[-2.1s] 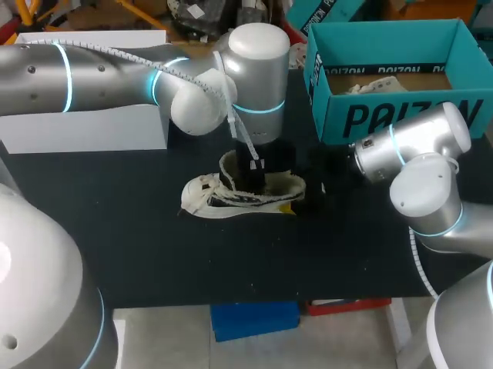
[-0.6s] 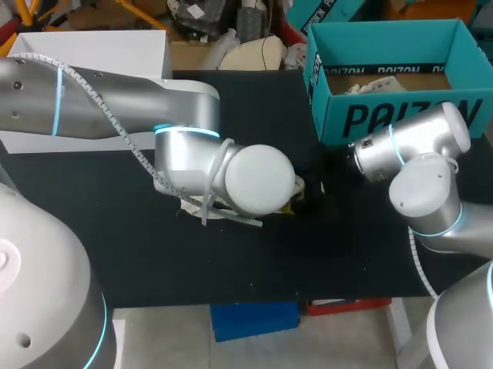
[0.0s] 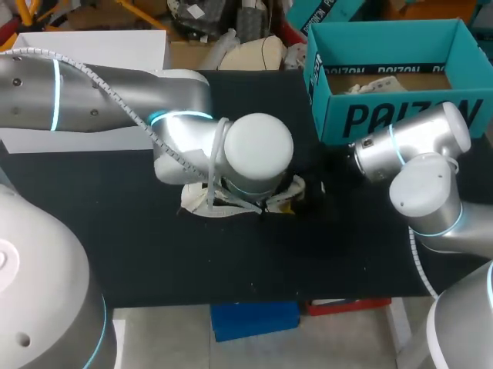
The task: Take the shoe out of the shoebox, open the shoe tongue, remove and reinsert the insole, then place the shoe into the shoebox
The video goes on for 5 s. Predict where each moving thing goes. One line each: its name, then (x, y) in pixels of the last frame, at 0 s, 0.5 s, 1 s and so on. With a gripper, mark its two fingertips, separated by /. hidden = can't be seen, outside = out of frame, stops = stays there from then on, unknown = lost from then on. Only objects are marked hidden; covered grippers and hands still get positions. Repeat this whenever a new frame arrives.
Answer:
white insole with blue underside: hidden (248, 191) (252, 189) (257, 187) (260, 187) (260, 187) (263, 185) (271, 176) (275, 158) (272, 147) (266, 143)
robot's left gripper: (252, 193)/(253, 195) (252, 187)/(253, 189) (250, 179)/(250, 181) (261, 187)/(261, 188) (267, 181)/(268, 193) (284, 180)/(285, 191) (297, 183)/(297, 187) (303, 176)/(302, 179) (316, 142)/(316, 145) (293, 129)/(294, 132) (282, 116)/(283, 118)

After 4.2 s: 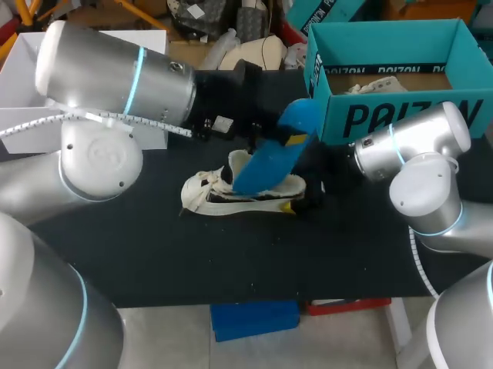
white insole with blue underside: (276, 149) (269, 145) (263, 141) (259, 137) (261, 130) (263, 123) stops
robot's left gripper: (307, 127)/(308, 130) (290, 130)/(291, 133) (279, 107)/(280, 109) (276, 89)/(276, 90) (284, 69)/(284, 69) (278, 67)/(278, 67) stops
robot's right gripper: (281, 207)/(282, 183) (281, 207)/(282, 183) (281, 207)/(282, 183) (281, 207)/(282, 183) (281, 207)/(282, 183) (285, 209)/(286, 181) (302, 192)/(301, 162) (304, 183)/(299, 152) (292, 190)/(287, 161) (289, 197)/(284, 168) (285, 196)/(281, 166)

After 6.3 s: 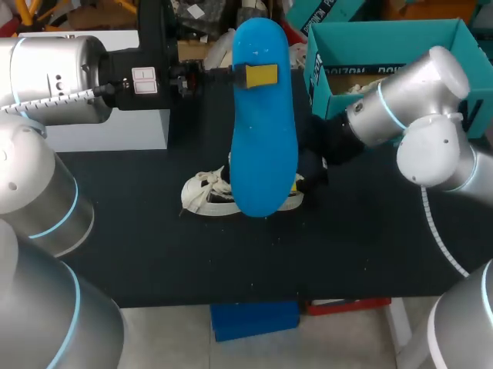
black and white canvas sneaker: (243, 192) (243, 192) (243, 192) (243, 192) (243, 192) (243, 192) (243, 192) (245, 189) (250, 185) (255, 182) (257, 179)
robot's right gripper: (288, 189)/(286, 160) (292, 196)/(290, 167) (295, 182)/(290, 152) (284, 170)/(276, 141) (268, 172)/(263, 144) (257, 180)/(254, 152) (252, 184)/(251, 169) (253, 178)/(253, 177) (254, 178)/(254, 177) (273, 164)/(273, 164) (282, 162)/(282, 162)

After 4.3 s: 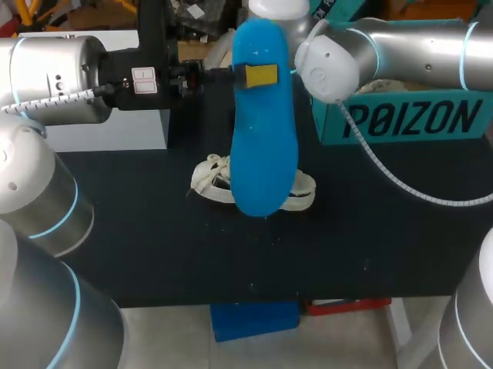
black and white canvas sneaker: (253, 183) (256, 180) (259, 177) (262, 176) (264, 181) stops
white insole with blue underside: (264, 121) (264, 121) (264, 121) (264, 121) (264, 121) (264, 121) (264, 121) (264, 121) (264, 121) (268, 124) (273, 129)
robot's right gripper: (266, 171)/(266, 171) (281, 161)/(281, 160) (282, 165)/(282, 165) (285, 174)/(285, 174) (282, 183)/(286, 183) (259, 171)/(290, 171) (264, 153)/(299, 152) (269, 152)/(299, 160) (269, 135)/(288, 151) (276, 131)/(286, 154) (281, 126)/(293, 150)

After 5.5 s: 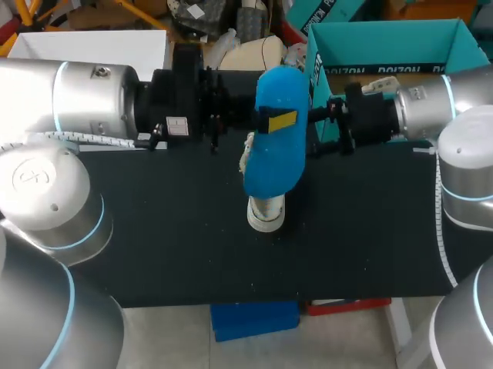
white insole with blue underside: (278, 133) (282, 137) (285, 141) (280, 158) (264, 177) (254, 183) (251, 183) (243, 173) (247, 166) (249, 164) (251, 164)
robot's left gripper: (298, 107)/(298, 110) (302, 126)/(303, 131) (301, 133)/(302, 139) (297, 161)/(298, 166) (273, 193)/(274, 197) (259, 205)/(260, 207) (259, 204)/(259, 207) (255, 200)/(255, 202) (258, 191)/(258, 193) (262, 188)/(263, 190) (262, 187)/(262, 189)
robot's right gripper: (282, 127)/(294, 150) (282, 127)/(294, 150) (283, 127)/(294, 150) (282, 127)/(294, 150) (282, 127)/(294, 150) (282, 127)/(294, 150) (282, 127)/(294, 150) (282, 127)/(294, 150) (282, 127)/(294, 150) (281, 124)/(291, 148) (264, 140)/(269, 158)

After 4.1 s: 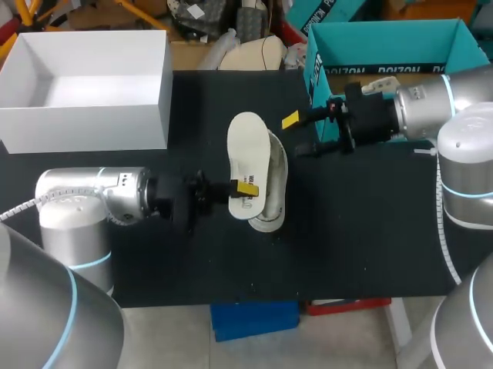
robot's left gripper: (260, 189)/(260, 191) (262, 188)/(263, 190) (262, 187)/(262, 189) (262, 187)/(262, 189) (263, 187)/(263, 189) (243, 179)/(240, 191) (232, 168)/(216, 179) (250, 154)/(221, 160) (251, 155)/(216, 157) (263, 155)/(221, 162) (267, 165)/(221, 167)
robot's right gripper: (282, 127)/(294, 150) (278, 127)/(287, 150) (262, 142)/(266, 157) (254, 148)/(256, 156) (256, 149)/(256, 150) stops

